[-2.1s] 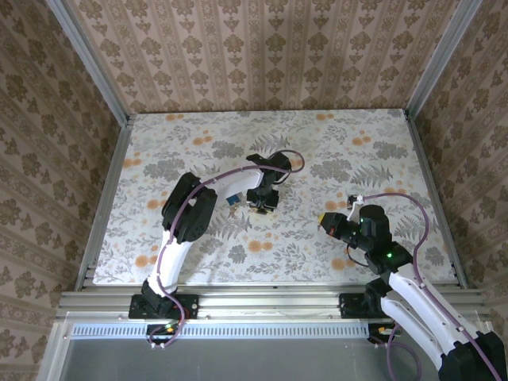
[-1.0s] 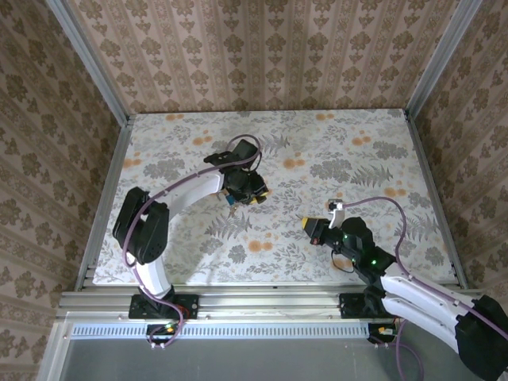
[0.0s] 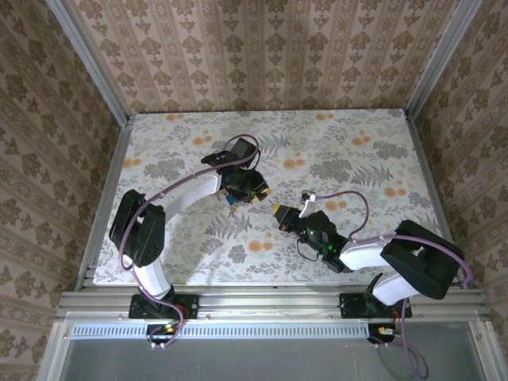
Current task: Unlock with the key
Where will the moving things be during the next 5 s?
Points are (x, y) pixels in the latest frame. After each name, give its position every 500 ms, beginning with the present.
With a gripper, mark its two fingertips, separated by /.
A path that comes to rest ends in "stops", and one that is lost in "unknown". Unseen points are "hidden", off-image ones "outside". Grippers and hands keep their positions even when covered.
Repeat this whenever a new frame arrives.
robot's right gripper: (276, 206)/(277, 206) (270, 207)/(270, 207) (268, 204)/(268, 204) (267, 203)/(267, 203) (267, 206)/(267, 206) (269, 206)/(269, 206) (267, 205)/(268, 205) (268, 202)/(268, 203) (265, 200)/(265, 200) (266, 192)/(267, 192) (269, 191)/(269, 191)

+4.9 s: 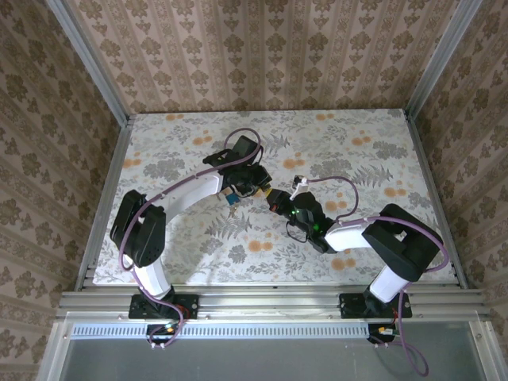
black padlock: (264, 187) (265, 186) (264, 184) (266, 186) (270, 195) (274, 202) (277, 202) (278, 201) (278, 200) (279, 199) (268, 201)
keys of the black padlock: (269, 193) (271, 192) (270, 190) (271, 192) (273, 203) (276, 211) (279, 210) hidden hidden hidden hidden
robot's left gripper: (263, 187)/(268, 183) (265, 187)/(270, 183) (265, 184)/(269, 180) (263, 183)/(267, 179) (268, 194)/(272, 190) (273, 202)/(277, 198) (276, 202)/(281, 198) (278, 202)/(283, 198) (275, 201)/(282, 195) (252, 192)/(260, 187) (244, 201)/(253, 198)
robot's right gripper: (269, 191)/(269, 191) (270, 190)/(270, 190) (269, 188)/(270, 188) (268, 188)/(268, 189) (281, 195)/(289, 198) (285, 207)/(295, 208) (279, 208)/(289, 209) (277, 204)/(283, 204) (279, 203)/(280, 203) (280, 206)/(281, 205) (269, 209)/(270, 208)

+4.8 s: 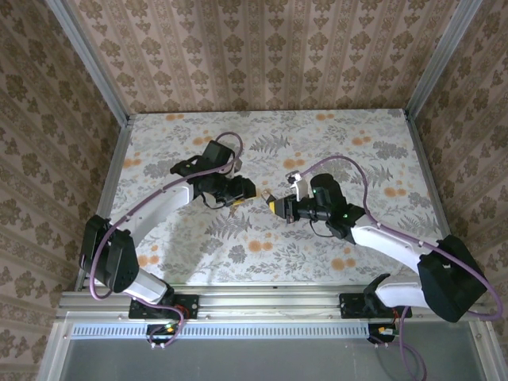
black padlock: (270, 198) (264, 206) (263, 207) (265, 208) (268, 209) (276, 202) (282, 195) stops
robot's left gripper: (245, 200)/(254, 196) (244, 200)/(254, 198) (247, 201)/(258, 199) (248, 203)/(256, 201) (241, 208)/(250, 206) (227, 212)/(237, 209) (228, 210)/(237, 206) (229, 210)/(239, 206) (231, 209)/(240, 205) (228, 210)/(239, 205) (193, 203)/(218, 191)
robot's right gripper: (271, 205)/(273, 204) (267, 211)/(268, 210) (265, 213)/(266, 212) (266, 211)/(267, 210) (270, 213)/(271, 212) (280, 204)/(281, 204) (283, 197)/(284, 197) (279, 189)/(280, 190) (280, 190)/(284, 192) (291, 187)/(300, 191) (307, 187)/(332, 192)

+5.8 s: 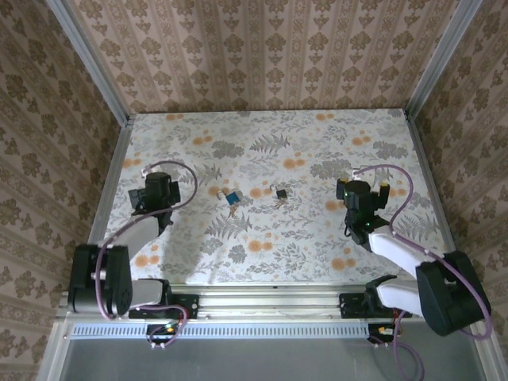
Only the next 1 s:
robot's left gripper: (138, 192)/(167, 186) (146, 188)/(174, 185) (150, 182)/(178, 180)

